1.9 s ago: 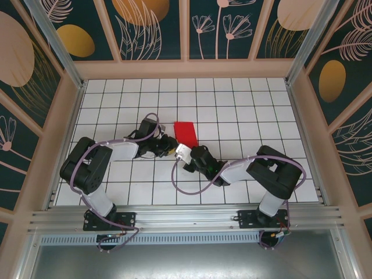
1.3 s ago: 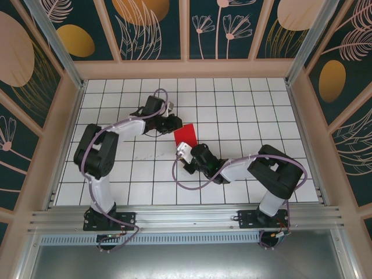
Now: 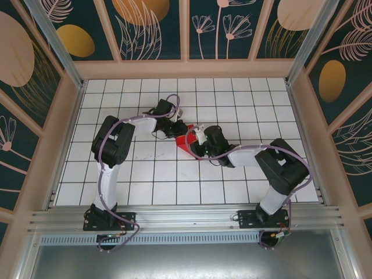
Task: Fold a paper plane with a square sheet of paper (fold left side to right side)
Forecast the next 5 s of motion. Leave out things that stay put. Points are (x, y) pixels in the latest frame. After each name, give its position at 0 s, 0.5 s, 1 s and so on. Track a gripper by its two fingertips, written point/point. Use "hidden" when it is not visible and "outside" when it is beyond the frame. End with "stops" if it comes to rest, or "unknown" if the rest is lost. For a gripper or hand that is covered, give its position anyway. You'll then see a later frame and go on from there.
robot's left gripper: (186, 134)/(188, 133) (187, 127)/(190, 126) (189, 129)/(192, 129) (189, 130)/(192, 129) (189, 130)/(191, 129) (189, 130)/(191, 129) (189, 130)/(191, 129) (189, 130)/(191, 129) (189, 129)/(193, 128) (174, 120)/(178, 119) (184, 139)/(187, 138)

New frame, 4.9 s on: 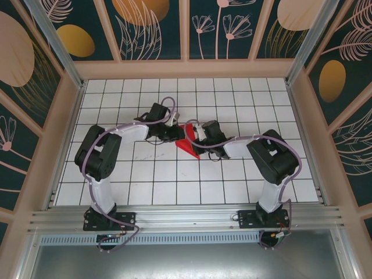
robot's left gripper: (182, 138)/(185, 137) (185, 143)/(188, 142) (183, 146)/(185, 145) stops
robot's right gripper: (193, 145)/(193, 145) (193, 145)/(193, 145) (193, 145)/(193, 145) (192, 143)/(197, 141) (195, 146)/(195, 146) (194, 155)/(194, 155) (194, 155)/(194, 155) (196, 156)/(196, 156) (199, 158)/(199, 158) (199, 156)/(199, 156) (197, 156)/(197, 156)

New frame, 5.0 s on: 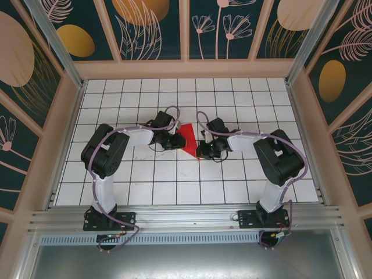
robot's left gripper: (182, 146)/(185, 146) (182, 141)/(185, 140) (191, 151)/(193, 150) (190, 152)/(192, 152) (189, 151)/(190, 150) (177, 145)/(178, 144) (166, 139)/(169, 138) (165, 147)/(172, 144) (171, 148)/(177, 145) (175, 145)/(182, 142) (180, 141)/(184, 139)
robot's right gripper: (197, 156)/(197, 156) (198, 155)/(198, 155) (198, 155)/(198, 155) (198, 155)/(198, 155) (198, 155)/(198, 155) (198, 155)/(198, 155) (198, 155)/(199, 155) (195, 139)/(202, 139) (195, 141)/(195, 141) (197, 142)/(198, 142) (197, 141)/(201, 141)

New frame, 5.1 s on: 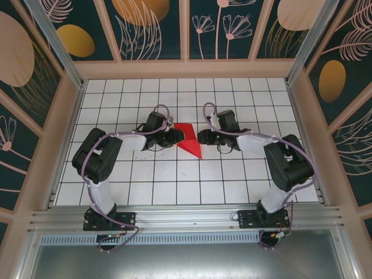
red paper sheet: (187, 138) (187, 138) (187, 138) (187, 138) (185, 140) (183, 142) stops
robot's left gripper: (181, 140)/(185, 138) (182, 139)/(185, 137) (184, 134)/(187, 132) (184, 133)/(187, 131) (177, 130)/(183, 126) (172, 137)/(175, 134) (177, 143)/(181, 140) stops
robot's right gripper: (198, 138)/(203, 138) (189, 149)/(197, 146) (189, 150)/(197, 146) (192, 149)/(196, 147) (193, 149)/(193, 149) (188, 150)/(188, 150) (187, 151)/(187, 151) (187, 151)/(188, 151) (187, 150)/(189, 150) (188, 141)/(192, 141) (186, 143)/(189, 144)

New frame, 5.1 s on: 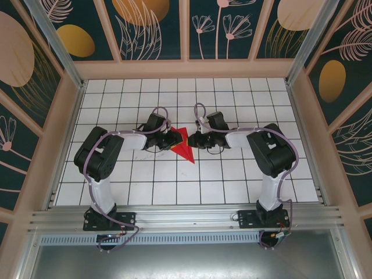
robot's left gripper: (177, 144)/(182, 141) (177, 144)/(182, 141) (177, 144)/(182, 141) (177, 143)/(182, 141) (179, 131)/(183, 129) (183, 137)/(187, 135) (181, 139)/(185, 137) stops
robot's right gripper: (187, 143)/(188, 144) (188, 143)/(188, 143) (190, 144)/(190, 144) (190, 145)/(190, 145) (190, 145)/(190, 145) (190, 145)/(190, 145) (189, 145)/(189, 145) (188, 144)/(190, 144) (188, 140)/(189, 140) (184, 151)/(186, 151) (186, 155)/(188, 155)

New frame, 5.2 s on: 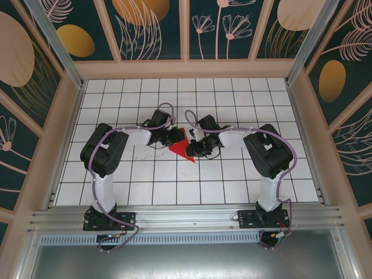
robot's left gripper: (181, 140)/(184, 138) (181, 140)/(184, 138) (181, 140)/(184, 138) (181, 140)/(184, 138) (181, 140)/(184, 138) (181, 140)/(184, 138) (181, 140)/(184, 138) (181, 140)/(184, 138) (179, 136)/(183, 135) (185, 144)/(188, 144) (186, 147)/(187, 147)
robot's right gripper: (187, 155)/(189, 155) (188, 157)/(190, 157) (192, 156)/(194, 156) (186, 154)/(189, 155) (189, 160)/(192, 160) (191, 161)/(194, 161) (194, 157)/(194, 157) (190, 155)/(190, 155) stops

